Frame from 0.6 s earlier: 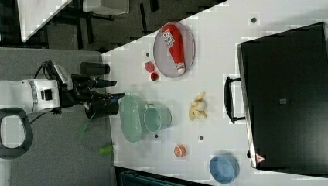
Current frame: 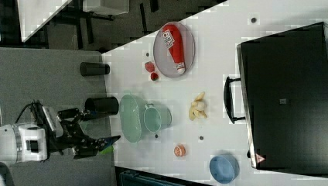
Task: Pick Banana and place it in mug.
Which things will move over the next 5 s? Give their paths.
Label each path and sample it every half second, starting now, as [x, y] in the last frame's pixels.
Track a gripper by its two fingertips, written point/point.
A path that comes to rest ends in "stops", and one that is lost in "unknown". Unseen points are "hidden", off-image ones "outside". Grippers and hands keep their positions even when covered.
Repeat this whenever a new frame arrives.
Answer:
peeled yellow toy banana: [198, 107] [198, 107] [198, 107] [198, 108] [198, 109] [184, 110] [156, 113] [146, 119] [136, 124] [139, 126] [152, 124]
black robot gripper: [104, 114]/[120, 137] [136, 110]/[150, 129] [167, 107]/[180, 121] [195, 104]/[206, 114] [197, 107]/[203, 113] [183, 109]/[187, 112] [154, 111]/[158, 115] [143, 117]/[148, 121] [133, 123]/[137, 126] [134, 124]/[140, 131] [139, 120]/[148, 132]

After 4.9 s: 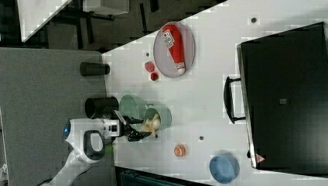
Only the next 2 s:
black robot gripper: [143, 121]/[152, 133] [126, 114]/[136, 130] [109, 108]/[120, 128] [96, 103]/[109, 127] [118, 115]/[130, 141]

